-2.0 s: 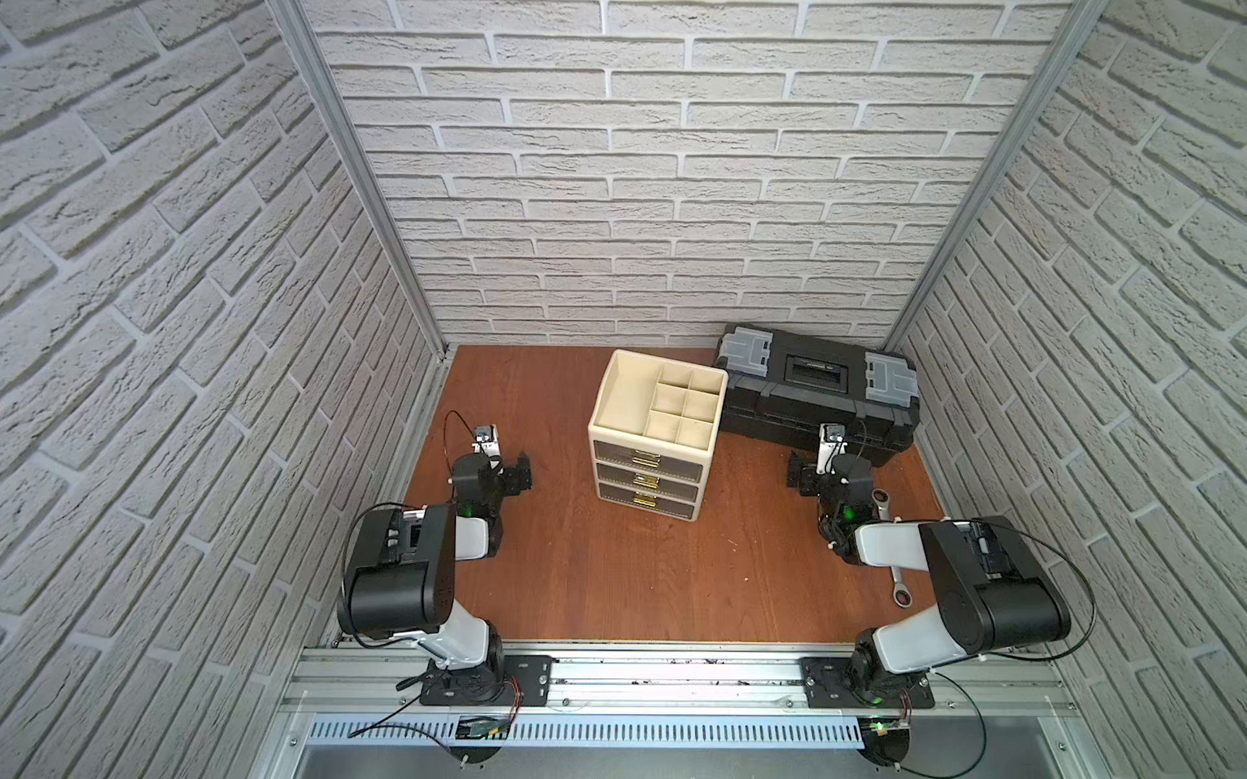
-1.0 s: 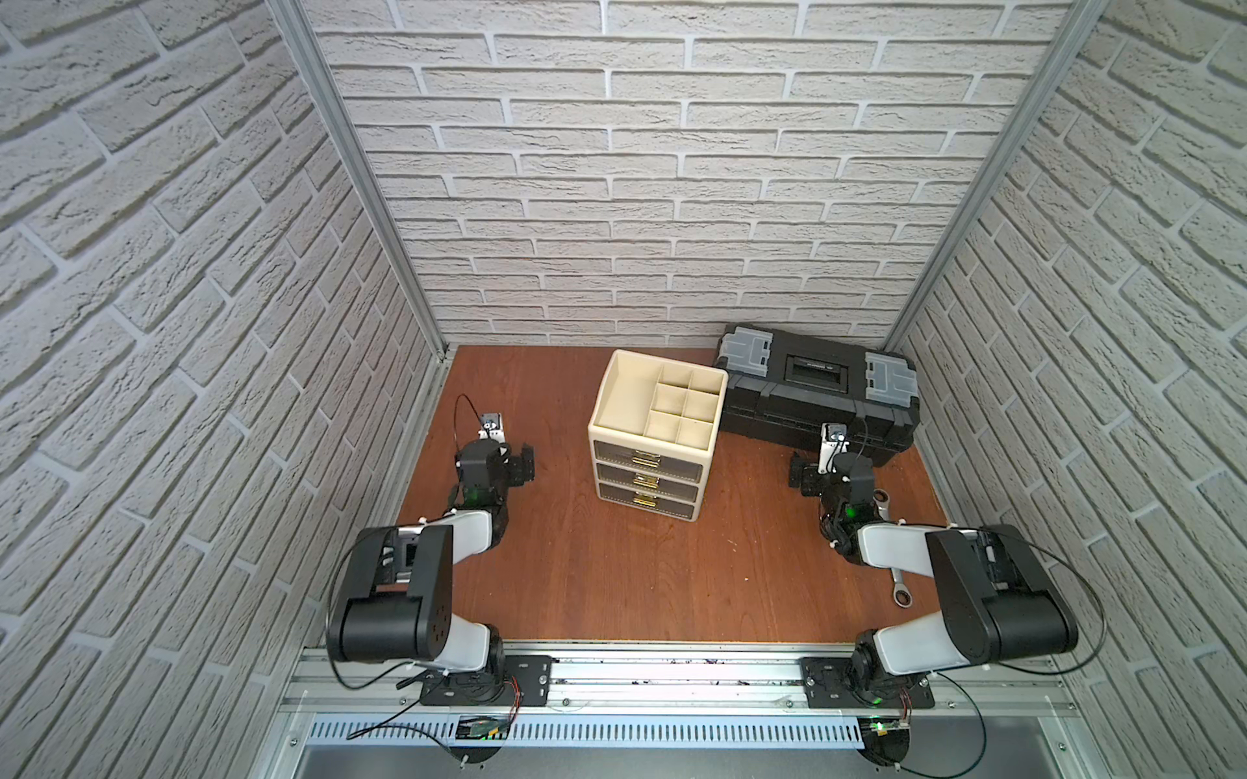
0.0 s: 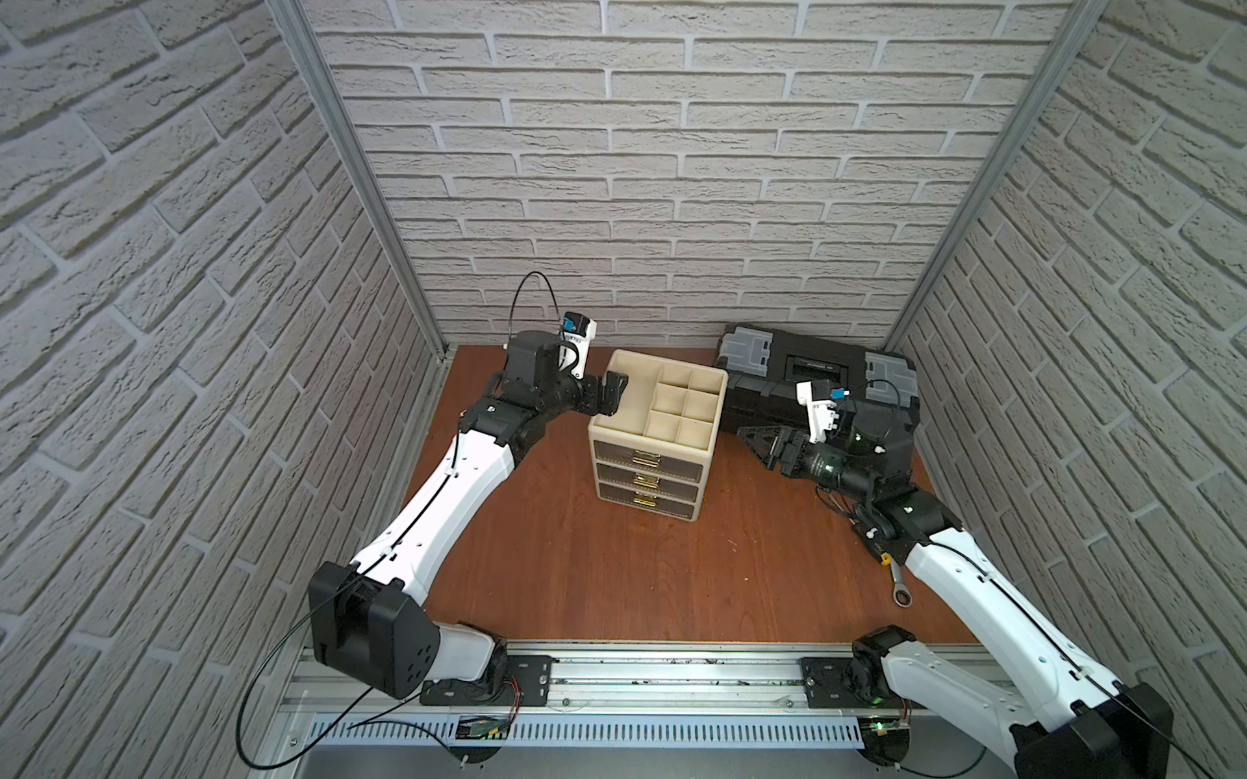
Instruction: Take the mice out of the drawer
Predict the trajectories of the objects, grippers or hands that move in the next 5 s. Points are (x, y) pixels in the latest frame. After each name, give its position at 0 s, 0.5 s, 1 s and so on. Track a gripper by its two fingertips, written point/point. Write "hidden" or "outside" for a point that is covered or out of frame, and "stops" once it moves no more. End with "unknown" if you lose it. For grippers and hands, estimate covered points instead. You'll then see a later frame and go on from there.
robot's left gripper: (581, 367)/(627, 379) (616, 363)/(654, 372) (643, 346)/(678, 355) (619, 328)/(658, 332) (558, 385)/(594, 375) (604, 460)/(624, 443) (625, 448)/(636, 434) (632, 451)/(640, 439) stops
robot's right gripper: (737, 433)/(754, 437) (706, 443)/(715, 446) (702, 448)/(709, 452) (713, 453)/(727, 457) (730, 432)/(763, 419) (722, 445)/(754, 423) (720, 459)/(749, 430) (718, 466)/(745, 434) stops

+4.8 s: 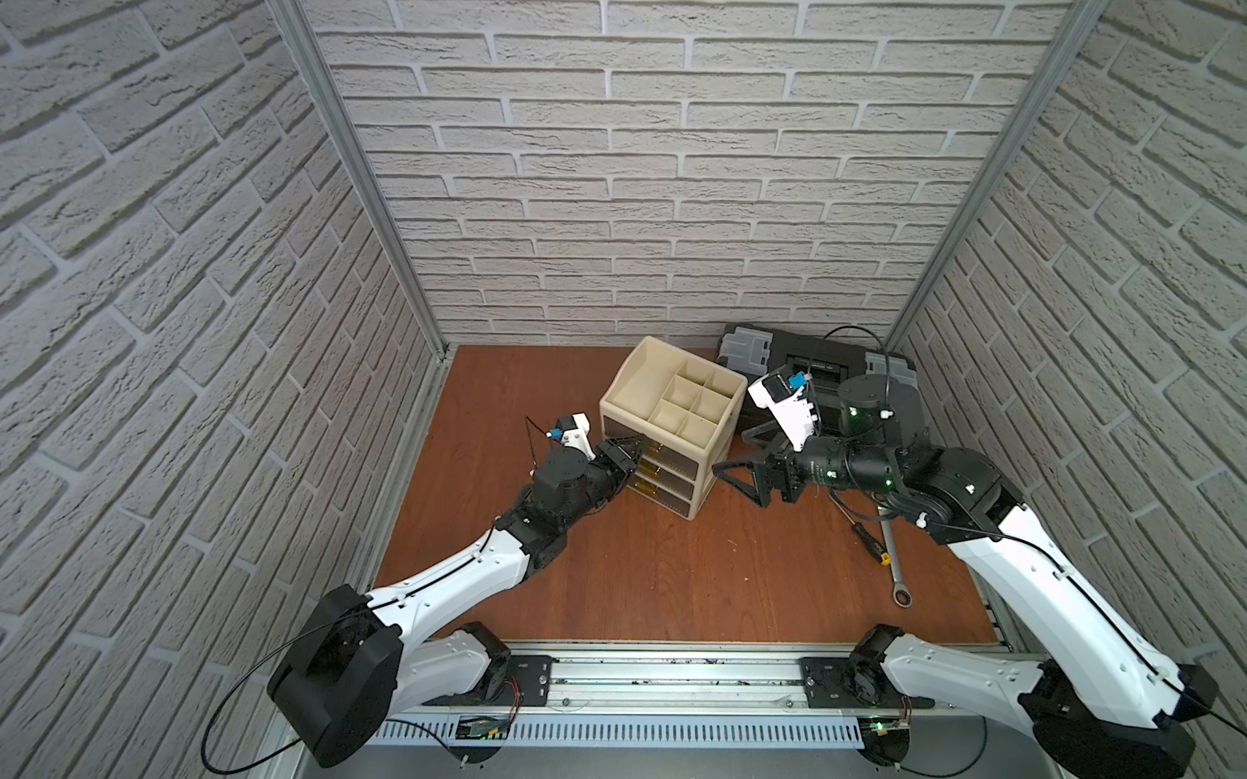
translucent drawer with gold handle: (666, 427) (666, 427) (667, 425) (668, 425) (658, 440) (645, 456) (636, 468) stops
silver computer mouse: hidden hidden hidden hidden (631, 446) (626, 453) (619, 464) stops
robot's left gripper: (641, 447)/(647, 438) (637, 456)/(643, 446) (642, 450)/(647, 442) (648, 443)/(650, 439) (637, 456)/(639, 452) (622, 476)/(623, 472) (619, 487)/(620, 483) stops
robot's right gripper: (713, 469)/(741, 439) (712, 468)/(740, 439) (710, 470)/(738, 441) (708, 469)/(737, 442) (683, 462)/(719, 438) (663, 449)/(689, 428) (632, 452)/(646, 435) (620, 467)/(629, 453) (614, 477)/(624, 460) stops

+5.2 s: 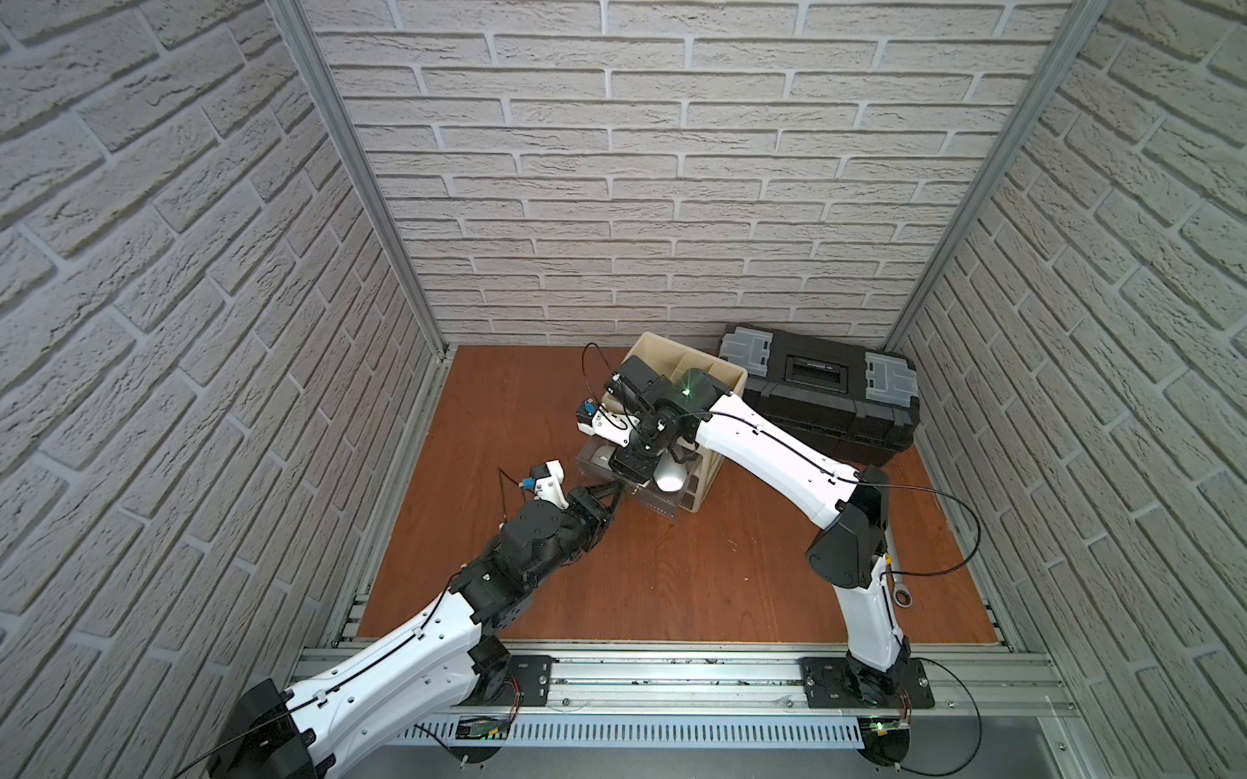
robot's left gripper: (622, 491)/(624, 486) (621, 491)/(623, 487) (621, 499)/(622, 494) (619, 500)/(622, 495) (621, 497)/(623, 493) (623, 495)/(624, 493) (605, 507)/(611, 497) (598, 516)/(604, 508) (605, 511)/(611, 503) (610, 501)/(616, 494) (609, 502)/(615, 494)
robot's right gripper: (616, 478)/(629, 455) (613, 476)/(626, 453) (611, 485)/(625, 457) (615, 487)/(628, 460) (616, 482)/(632, 451) (620, 482)/(635, 450) (624, 474)/(639, 444) (624, 470)/(641, 439) (623, 473)/(639, 444) (623, 470)/(638, 444) (620, 455)/(636, 430)

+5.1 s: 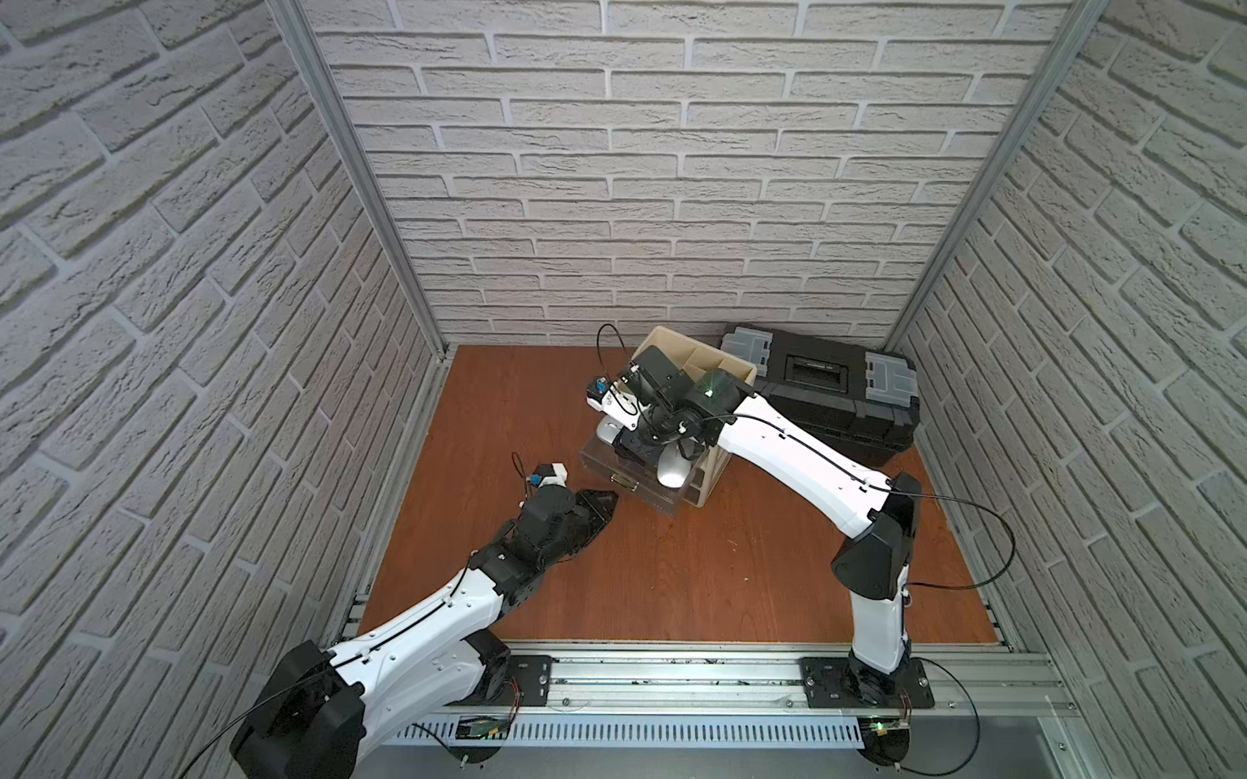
silver computer mouse: (625, 438) (655, 432) (754, 481) (787, 561) (785, 586) stops
robot's right gripper: (619, 451)/(637, 426) (648, 444)/(670, 421) (742, 493)/(772, 478) (769, 564)/(800, 555) (765, 591)/(795, 585) (763, 590)/(794, 587) (759, 590)/(795, 588) (742, 548)/(783, 541) (720, 455)/(728, 452) (660, 438)/(661, 437) (673, 443)/(674, 442)

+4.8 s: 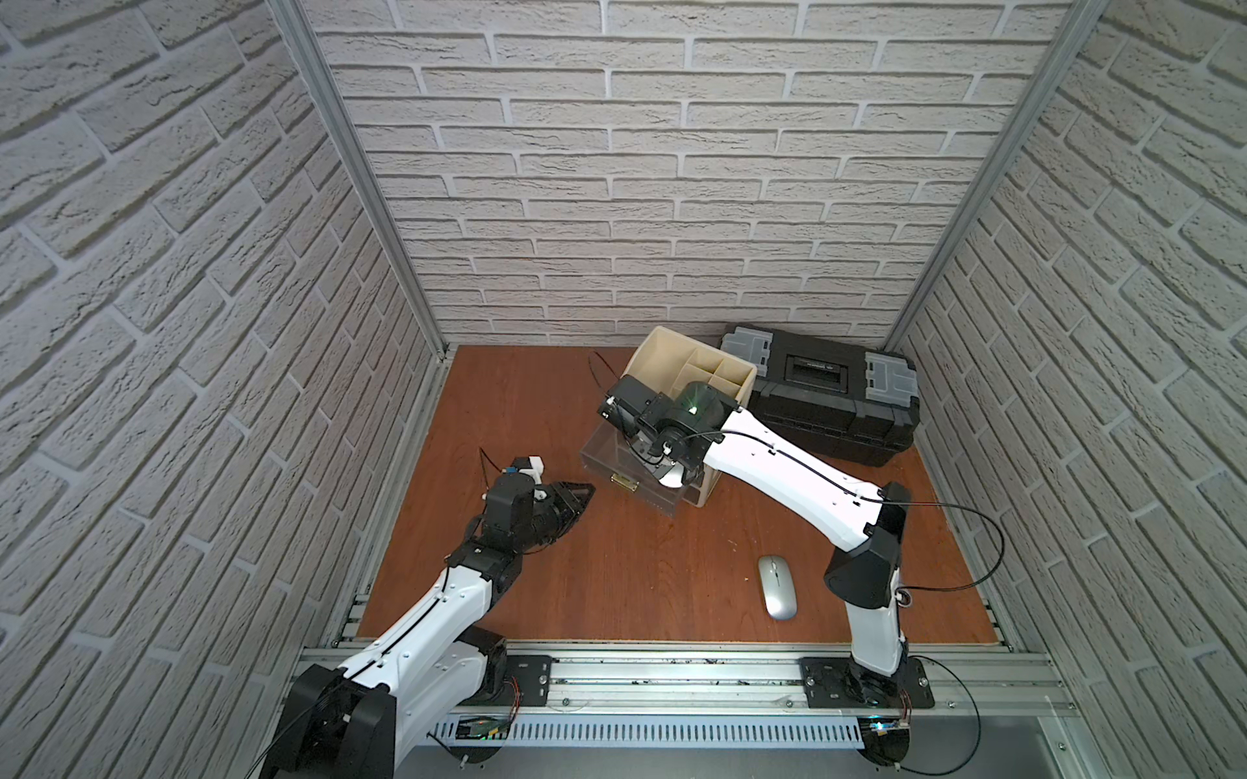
white computer mouse: (674, 460) (674, 460) (674, 461) (671, 463) (669, 464) (667, 465) (662, 468) (650, 474) stops
robot's left gripper: (586, 497)/(593, 488) (590, 494)/(596, 486) (590, 493)/(596, 485) (593, 495)/(599, 486) (595, 499)/(602, 490) (597, 499)/(604, 491) (597, 498)/(604, 490) (598, 498)/(604, 490) (601, 494)/(607, 486) (610, 492)/(617, 485) (612, 491)/(619, 484)
robot's right gripper: (665, 440)/(666, 439) (680, 444)/(681, 442) (686, 441)/(687, 439) (684, 447)/(684, 446) (672, 449)/(673, 448) (692, 447)/(693, 446) (685, 451)/(686, 450) (662, 464)/(664, 463) (655, 458)/(664, 451) (639, 474)/(659, 452) (632, 486)/(651, 462)

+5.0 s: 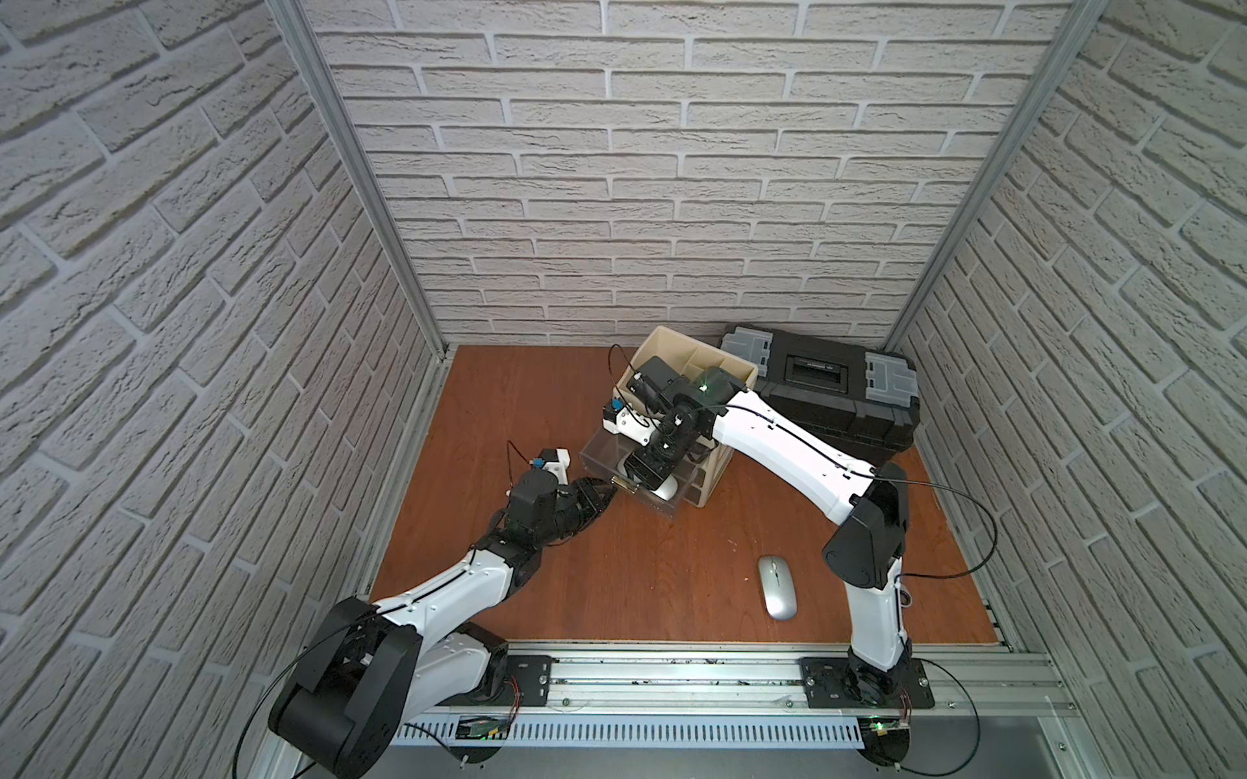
white computer mouse: (649, 477) (655, 473) (656, 470) (652, 463) (663, 444) (719, 476) (737, 555) (732, 588) (737, 598) stops
robot's right gripper: (632, 486)/(652, 462) (643, 483)/(665, 453) (644, 480)/(662, 455) (638, 474)/(656, 449) (647, 453)/(669, 428) (707, 477)/(737, 460) (723, 554)/(755, 547) (715, 587)/(746, 583) (722, 597)/(753, 593) (726, 592)/(758, 589) (717, 581)/(757, 574)

